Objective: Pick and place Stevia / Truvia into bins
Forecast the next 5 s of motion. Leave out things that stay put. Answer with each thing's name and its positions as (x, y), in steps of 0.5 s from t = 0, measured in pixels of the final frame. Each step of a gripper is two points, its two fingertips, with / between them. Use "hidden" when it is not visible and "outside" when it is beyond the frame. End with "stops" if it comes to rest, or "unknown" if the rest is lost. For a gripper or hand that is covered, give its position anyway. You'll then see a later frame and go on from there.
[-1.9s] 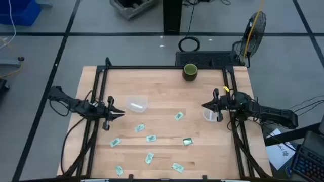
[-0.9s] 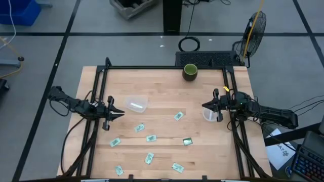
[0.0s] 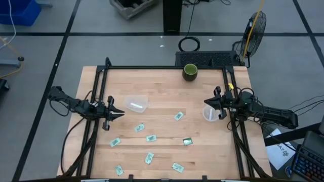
robot's left gripper: (124, 112)/(124, 115) (124, 112)/(124, 114) (124, 112)/(124, 114) (124, 112)/(124, 114) (121, 107)/(120, 109) (112, 95)/(112, 98) (118, 97)/(118, 99) stops
robot's right gripper: (204, 102)/(204, 102) (204, 102)/(204, 102) (204, 102)/(204, 102) (204, 102)/(204, 102) (207, 100)/(207, 100) (211, 97)/(211, 97) (186, 110)/(186, 107) (178, 121)/(178, 114) (175, 121)/(175, 114) (177, 119)/(178, 113) (178, 118)/(178, 115)

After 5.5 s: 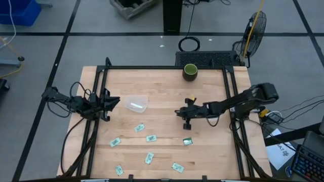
dark green and white packet: (188, 142) (188, 142) (188, 142) (188, 142) (187, 142) (187, 142) (189, 138) (194, 129) (199, 120) (208, 117) hidden
robot's left gripper: (120, 97)/(120, 99) (120, 97)/(120, 99) (120, 97)/(120, 99) (120, 98)/(120, 100) (120, 97)/(120, 99) (120, 97)/(120, 99) (121, 97)/(121, 99) (121, 97)/(121, 99) (121, 97)/(121, 99) (121, 97)/(121, 99) (126, 104)/(126, 106)
robot's right gripper: (176, 114)/(176, 114) (194, 109)/(194, 109) (208, 111)/(208, 111) (206, 113)/(209, 109) (193, 126)/(194, 119) (189, 147)/(188, 140) (188, 144)/(186, 138) (187, 138)/(187, 138) (201, 121)/(201, 120) (211, 115)/(213, 112) (198, 117)/(201, 110)

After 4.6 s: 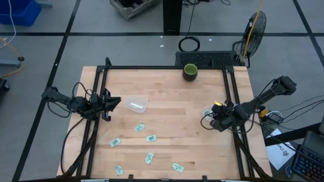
green sweetener packet: (139, 127) (139, 127) (139, 127) (139, 127) (139, 127) (140, 126) (142, 124) (144, 121) (138, 107) stops
robot's left gripper: (121, 98)/(121, 100) (127, 103)/(127, 105) (131, 106)/(131, 108) (136, 116)/(137, 123) (139, 123)/(141, 131) (138, 124)/(140, 131) (140, 126)/(141, 129) (147, 125)/(147, 127) (137, 102)/(138, 104) (136, 100)/(141, 106) (145, 119)/(146, 126)
robot's right gripper: (212, 114)/(214, 111) (195, 118)/(197, 111) (188, 118)/(190, 110) (184, 112)/(186, 105) stops

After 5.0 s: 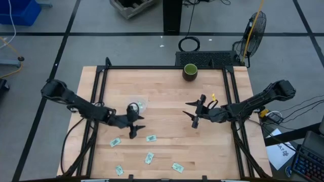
green sweetener packet: (151, 138) (151, 138) (152, 138) (151, 134) hidden hidden hidden hidden (132, 103) stops
robot's left gripper: (145, 119)/(146, 126) (153, 132)/(154, 139) (152, 133)/(153, 140) (152, 132)/(153, 135) (145, 112)/(145, 114) (135, 100)/(137, 102) (136, 101)/(141, 108) (152, 108)/(155, 117) (156, 117)/(157, 126) (155, 126)/(154, 136) (154, 130)/(152, 141)
robot's right gripper: (182, 110)/(185, 103) (182, 110)/(185, 103) (182, 110)/(185, 103) (182, 110)/(185, 103) (182, 110)/(185, 103) (182, 111)/(185, 103) (182, 117)/(183, 109) (181, 146)/(178, 138) (175, 163)/(173, 155) (175, 171)/(174, 163) (179, 169)/(178, 161)

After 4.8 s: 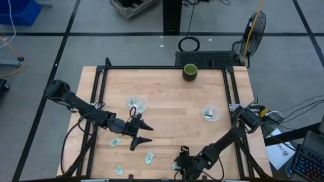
green sweetener packet: (207, 113) (207, 113) (207, 113) hidden hidden hidden hidden hidden hidden (197, 113) (197, 113)
dark green and white packet: (208, 117) (208, 117) (208, 117) hidden hidden hidden hidden hidden hidden (199, 117) (199, 117)
green sweetener packet: (178, 167) (177, 167) hidden hidden hidden hidden hidden hidden hidden (200, 115) (200, 115)
round clear plastic cup: (211, 113) (211, 113) (211, 113) hidden hidden hidden hidden hidden hidden (201, 113) (201, 113)
robot's left gripper: (154, 130)/(152, 140) (154, 130)/(152, 140) (154, 130)/(152, 141) (153, 131)/(152, 141) (153, 131)/(152, 141) (153, 131)/(152, 141) (152, 131)/(150, 141) (146, 140)/(143, 150) (145, 148)/(141, 157) (151, 155)/(147, 164) (151, 152)/(148, 161)
robot's right gripper: (176, 171)/(176, 163) (181, 166)/(181, 161) (179, 160)/(179, 158) (180, 134)/(180, 132) (205, 112)/(205, 111) (211, 108)/(213, 107) (199, 113)/(205, 108) (183, 118)/(187, 112) (167, 128)/(170, 120) stops

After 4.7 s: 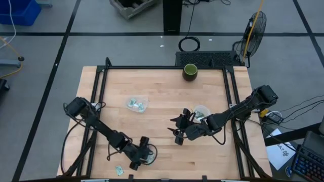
green sweetener packet: (149, 158) hidden hidden hidden hidden (135, 105) stops
robot's left gripper: (151, 152)/(148, 162) (151, 152)/(150, 157) (146, 132)/(146, 133) (135, 107)/(136, 108) (130, 98)/(132, 103) (132, 112)/(135, 120) (119, 132)/(120, 140) (117, 138)/(118, 145) (119, 137)/(119, 141) (121, 137)/(121, 139) (134, 135)/(134, 136)
robot's right gripper: (168, 128)/(170, 120) (168, 128)/(170, 121) (169, 129)/(172, 122) (169, 129)/(172, 122) (169, 129)/(172, 122) (159, 140)/(159, 132) (158, 143)/(157, 135) stops

